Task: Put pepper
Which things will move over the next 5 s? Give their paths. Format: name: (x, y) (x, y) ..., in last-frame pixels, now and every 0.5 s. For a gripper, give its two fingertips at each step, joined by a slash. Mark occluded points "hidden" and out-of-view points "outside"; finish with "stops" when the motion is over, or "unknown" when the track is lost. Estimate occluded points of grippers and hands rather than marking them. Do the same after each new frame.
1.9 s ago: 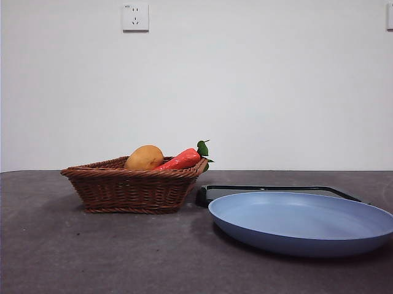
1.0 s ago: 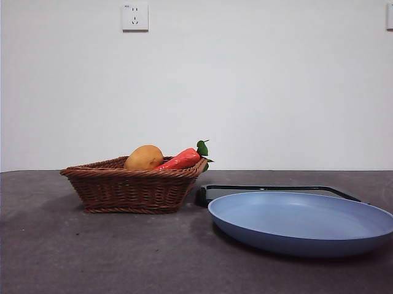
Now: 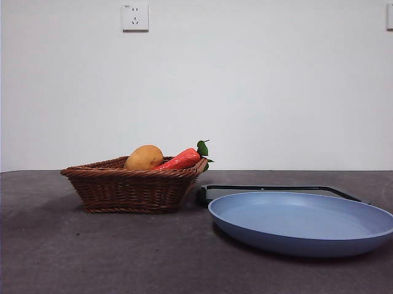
blue plate: (303, 224) (303, 224) (303, 224) (303, 224) (307, 207) (324, 103) (333, 70) stops
tan potato: (144, 160) (144, 160) (144, 160) (144, 160) (144, 160) (144, 160) (144, 160) (144, 160) (144, 160) (157, 164) (158, 165)
carrot with green leaves: (183, 160) (183, 160) (183, 160) (183, 160) (183, 160) (183, 160) (183, 160) (183, 160) (183, 160) (190, 160) (192, 160)
left gripper: outside outside outside outside outside (84, 94)/(116, 78) (118, 137)/(149, 133) (122, 173)/(152, 171) (120, 185)/(147, 184) (124, 190)/(140, 190) (132, 145)/(146, 147)
right gripper: outside (384, 91)/(392, 98) (362, 153)/(389, 163) (355, 213)/(375, 222) (365, 192)/(372, 200) (387, 90)/(390, 99) outside outside outside outside outside

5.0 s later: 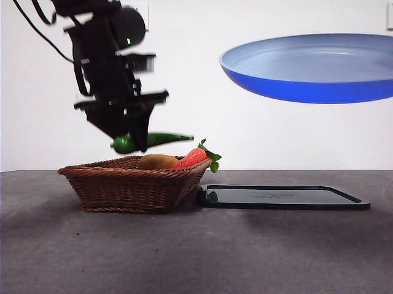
blue plate: (333, 68) (292, 129) (281, 130) (282, 124) (307, 145) (293, 176) (291, 186) stops
green pepper: (148, 141) (200, 47) (251, 113) (252, 112) (298, 138) (288, 170) (286, 182) stops
left gripper: (130, 149)/(144, 151) (183, 66)/(197, 56) (224, 128)/(242, 126) (218, 105)/(247, 100) outside outside outside outside outside outside outside
right gripper: outside (357, 127)/(362, 132) (345, 126)/(351, 130) (348, 122)/(354, 127) (367, 143)/(373, 148) (345, 174)/(348, 180) (337, 186)/(347, 192) (353, 83)/(375, 93) outside outside outside

